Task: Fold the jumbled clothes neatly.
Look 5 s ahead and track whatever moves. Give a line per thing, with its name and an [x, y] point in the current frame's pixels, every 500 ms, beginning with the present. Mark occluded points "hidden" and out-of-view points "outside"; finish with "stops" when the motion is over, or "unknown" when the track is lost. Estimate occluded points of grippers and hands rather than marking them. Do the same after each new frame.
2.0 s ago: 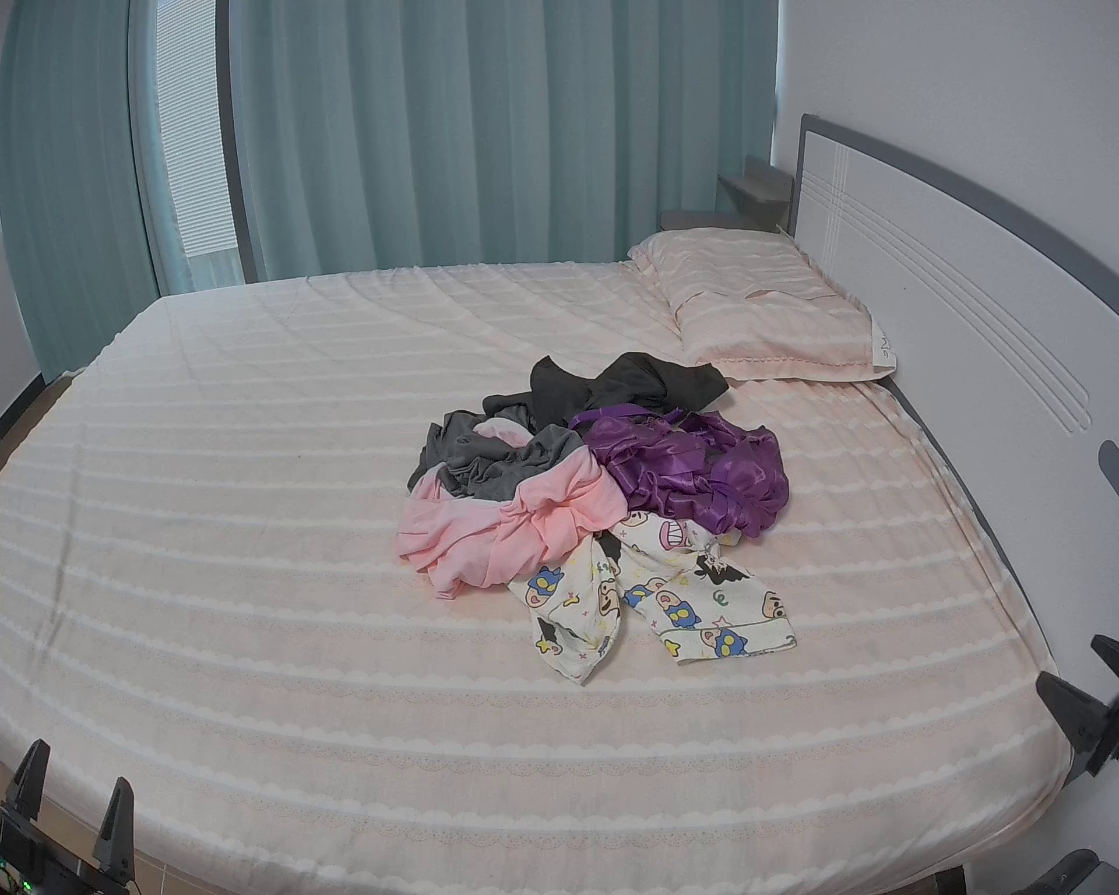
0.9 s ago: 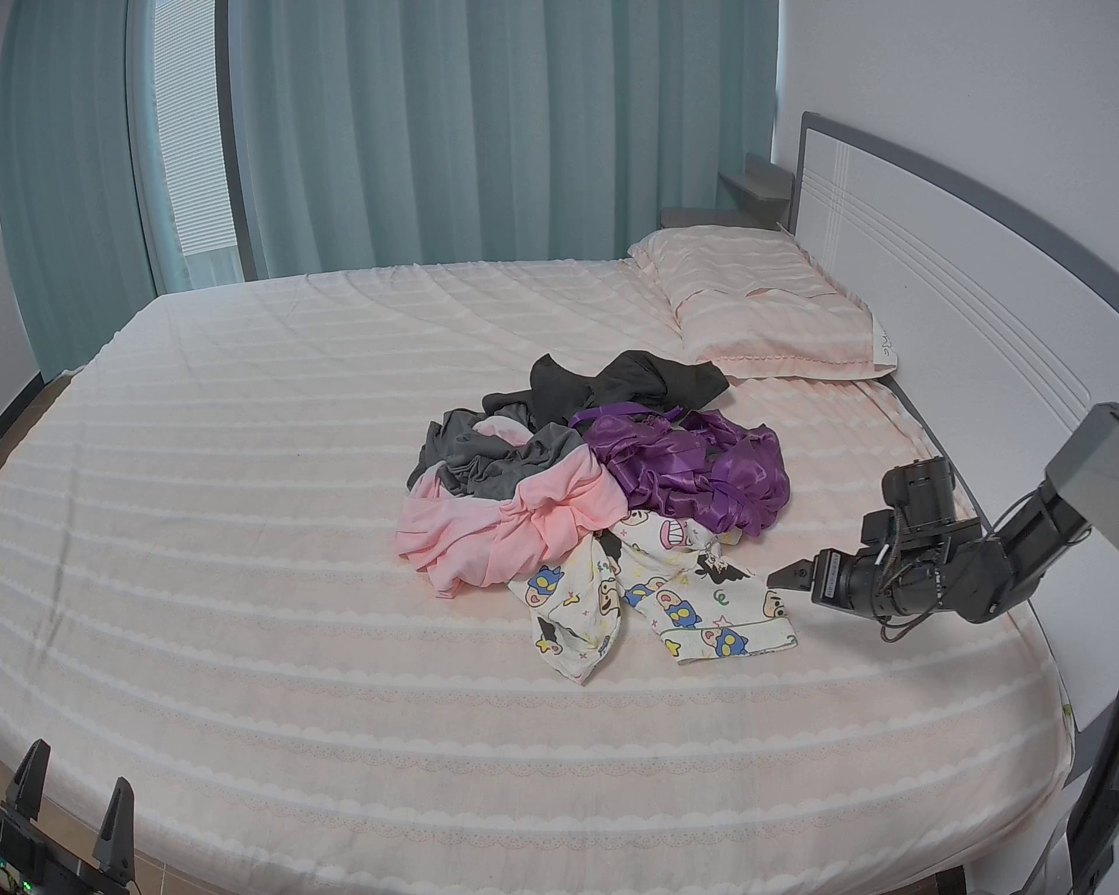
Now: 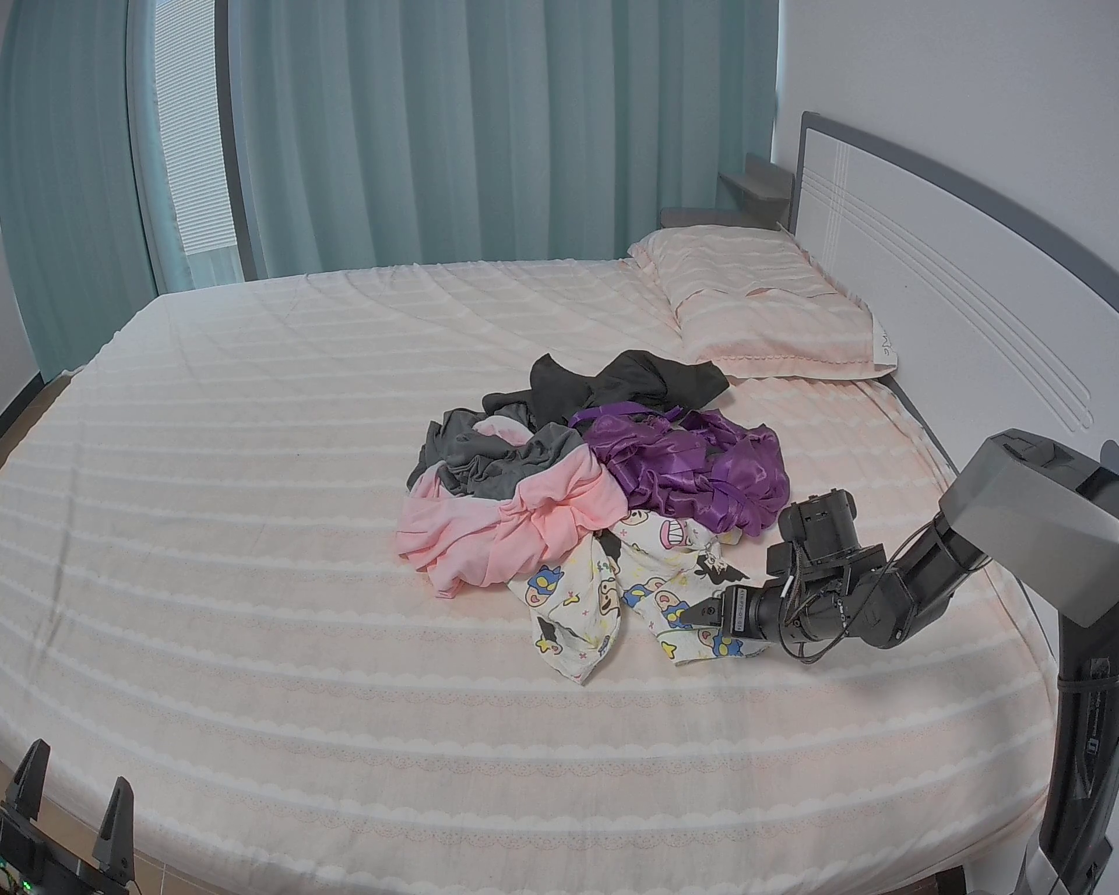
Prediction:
cream cartoon-print pajama shirt: [647, 591] [647, 591] [636, 588] [639, 587] [664, 587] [687, 591] [724, 607] [737, 604] [745, 599] [740, 586] [740, 584]
robot's left gripper: [73, 784] [74, 784] [74, 784] [31, 746] [133, 667] [354, 618] [550, 647] [583, 683] [592, 642] [596, 678] [601, 663]
robot's right gripper: [730, 620] [708, 627] [717, 631] [753, 634] [805, 641] [859, 634] [934, 625] [943, 600] [954, 567] [958, 510] [939, 482]

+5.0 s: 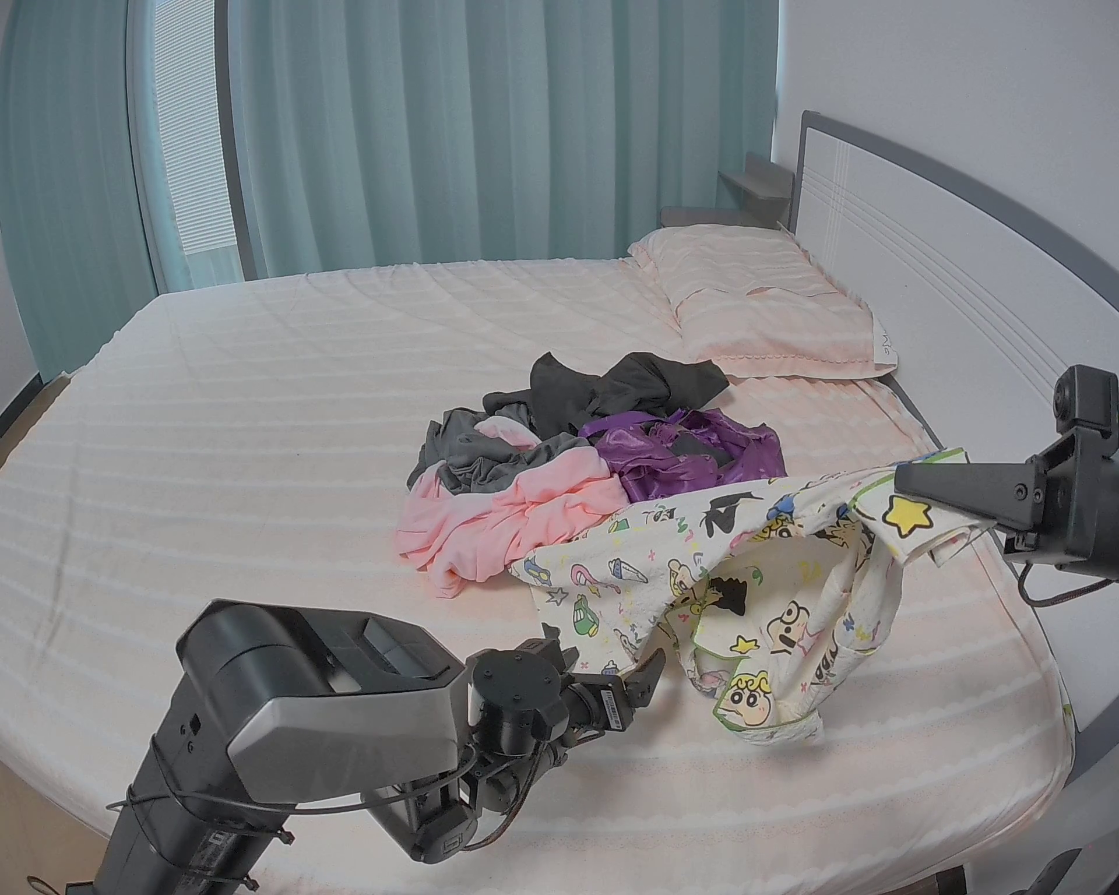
cream cartoon-print pajama shirt: [740, 584] [757, 591] [736, 601] [716, 607] [703, 599] [691, 591] [679, 581] [670, 570] [660, 559] [647, 555] [633, 557]
robot's left gripper: [601, 663] [580, 652] [549, 629] [514, 510] [435, 455] [455, 567] [430, 569] [385, 540] [345, 511] [309, 488] [297, 474]
robot's right gripper: [939, 482] [965, 463] [930, 499] [844, 392] [842, 379] [828, 463] [837, 456] [838, 446] [829, 414] [823, 370] [818, 358]

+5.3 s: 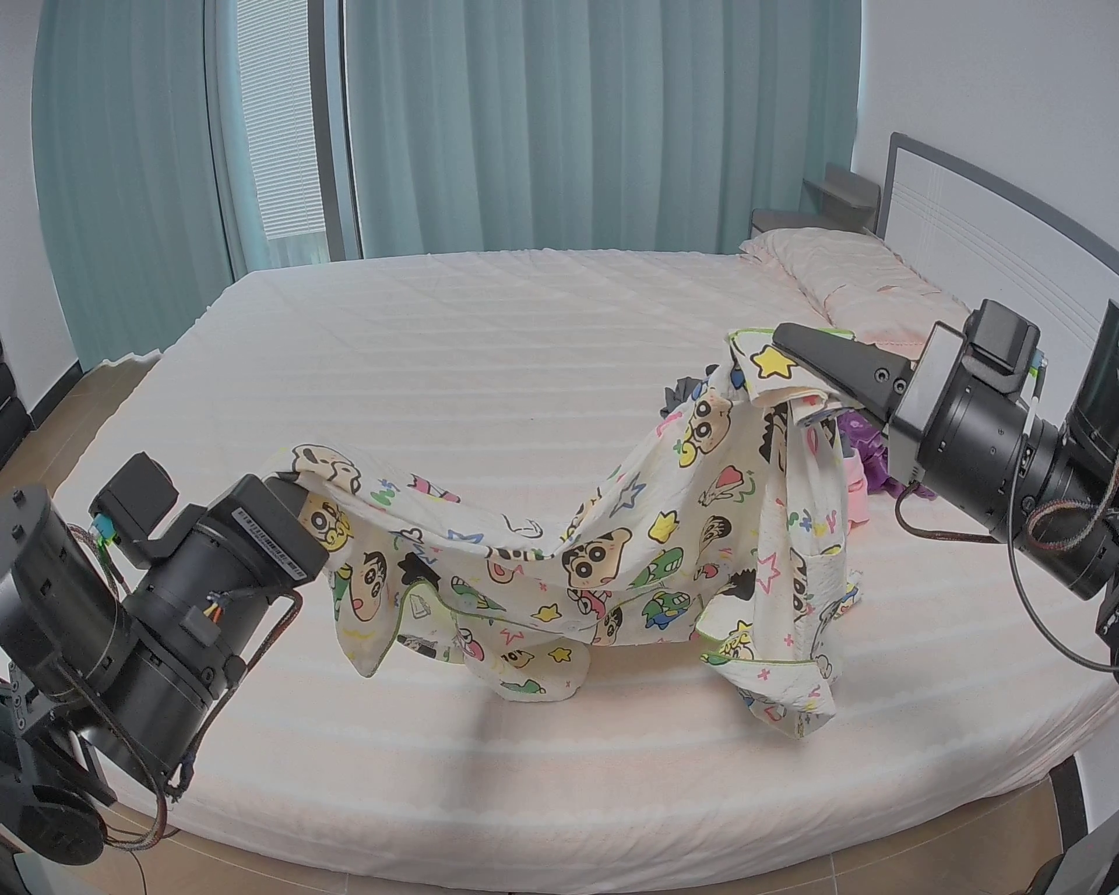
cream cartoon-print pajama shirt: [624, 558] [626, 564] [629, 574] [633, 581] [644, 539] [657, 489] [662, 498] [656, 517] [655, 573] [645, 620] [634, 656]
robot's left gripper: [295, 472] [295, 472] [296, 479] [302, 495] [264, 480] [196, 328] [263, 346] [308, 346] [361, 395] [388, 463] [398, 475]
robot's right gripper: [818, 355] [826, 349] [839, 373] [866, 425] [999, 414] outside [991, 189] [916, 236] [880, 284] [835, 350] [795, 403]

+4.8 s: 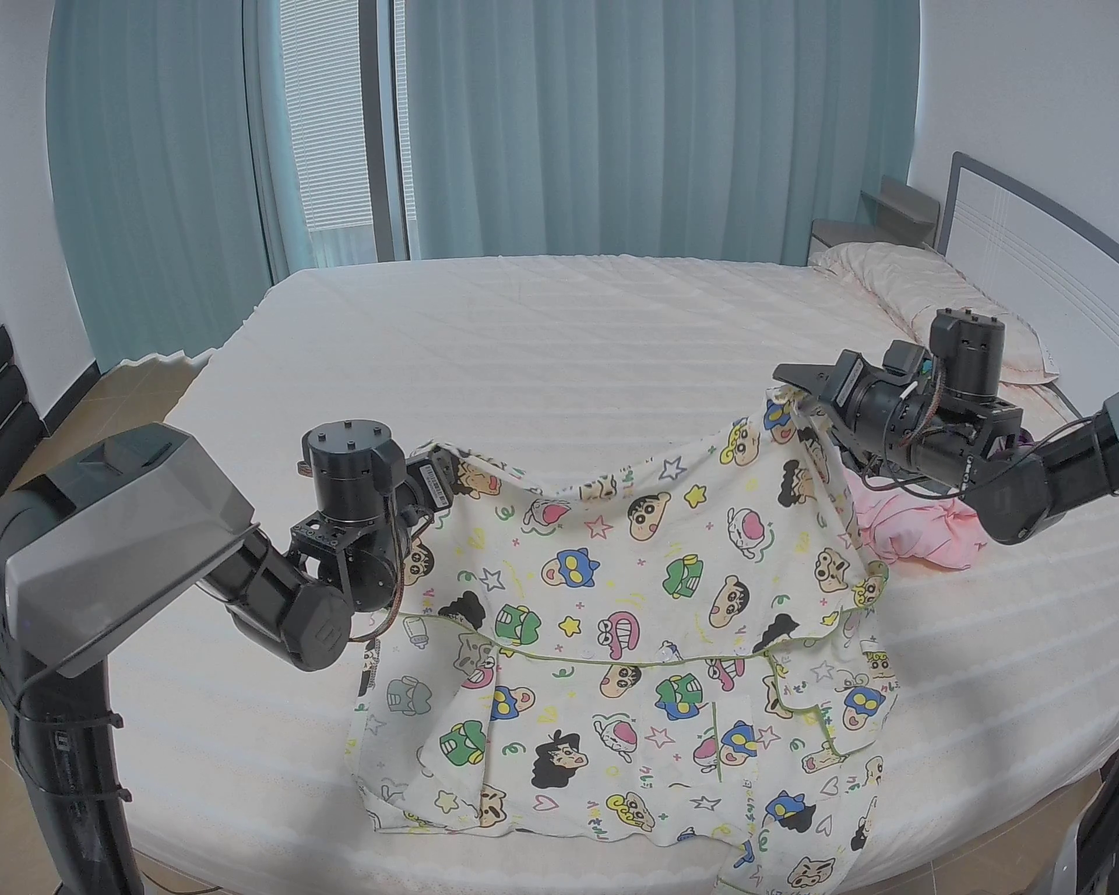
cream cartoon-print pajama shirt: [636, 645] [631, 673] stops
robot's left gripper: [399, 468] [371, 480] [354, 518] [337, 602] [336, 611] [333, 609] [339, 613] [356, 627] stops
robot's right gripper: [807, 393] [792, 424] [856, 496] [877, 556] [822, 553] [796, 545] [821, 531] [889, 595] [882, 632] [872, 641] [901, 634]

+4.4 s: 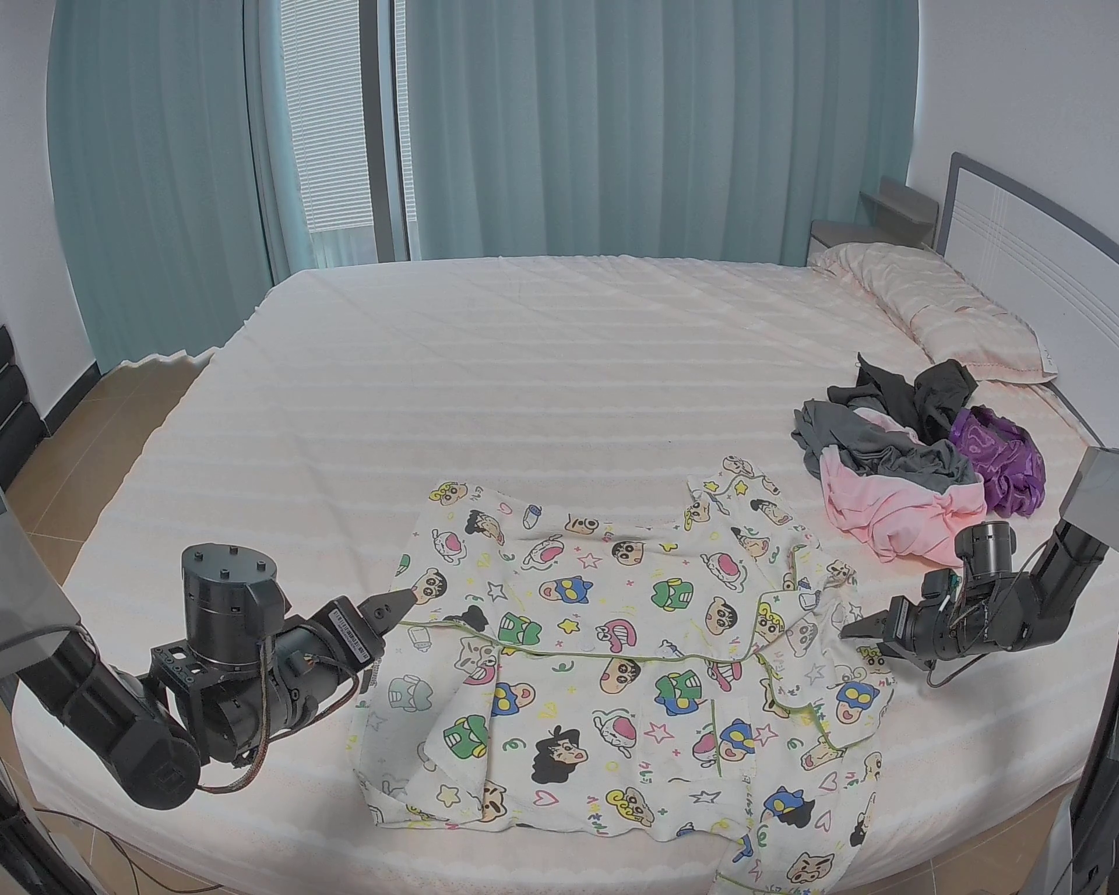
cream cartoon-print pajama shirt: [631, 673] [638, 672] [644, 672] [650, 671] [650, 671] [650, 671] [649, 671] [646, 671] [644, 671] [643, 671] [642, 653]
robot's left gripper: [361, 631] [361, 632] [370, 645] [395, 677] [435, 734] [454, 746] [426, 714] [386, 662] [366, 641] [335, 651] [337, 718]
robot's right gripper: [871, 639] [889, 639] [936, 635] [947, 635] [955, 625] [959, 622] [959, 628] [958, 630] [958, 633] [966, 630] [968, 651]

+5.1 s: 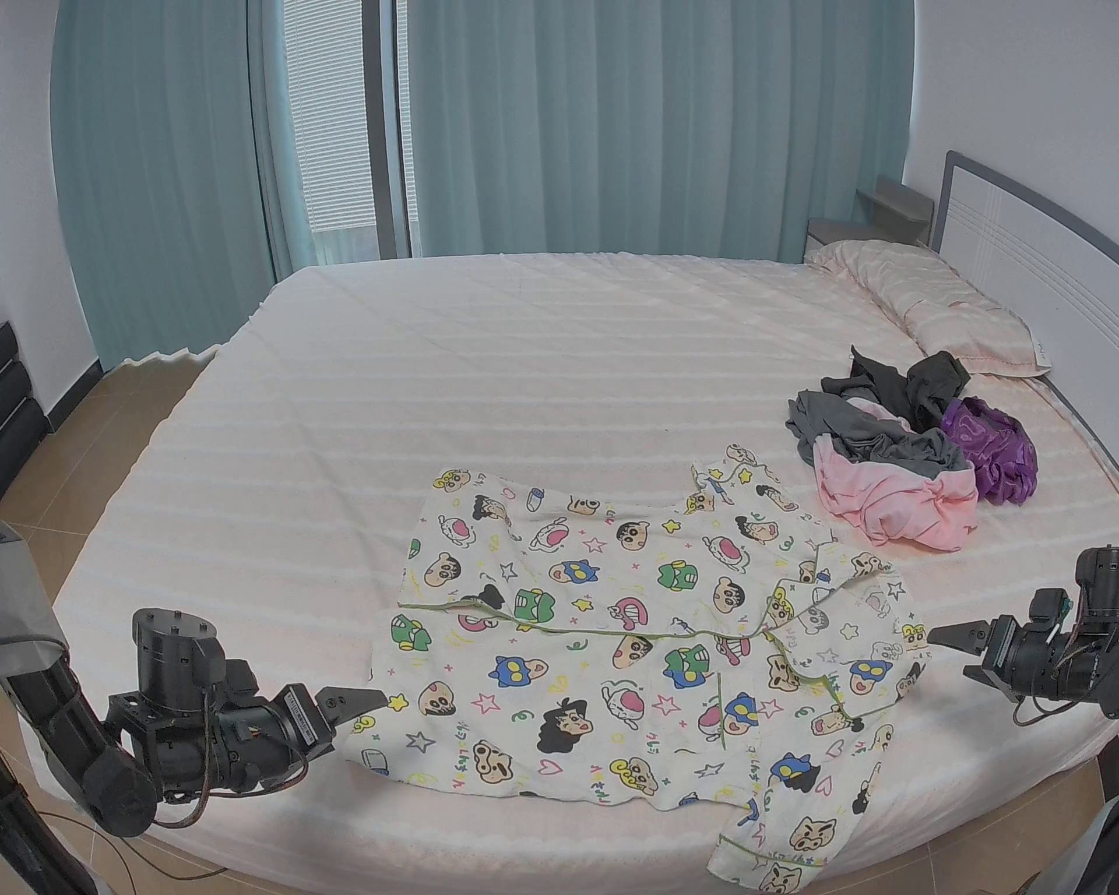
cream cartoon-print pajama shirt: [642, 649] [640, 636] [638, 623] [636, 617] [634, 615] [633, 612] [633, 612] [633, 615] [633, 615] [633, 618] [633, 634]
robot's left gripper: [338, 726] [352, 727] [372, 726] [342, 720] [333, 713] [334, 714] [337, 721] [339, 725] [340, 724] [342, 730] [336, 761]
robot's right gripper: [966, 655] [953, 682] [918, 725] [882, 712] [871, 700] [870, 643] [884, 652] [888, 720] [859, 778] [856, 787] [889, 812]

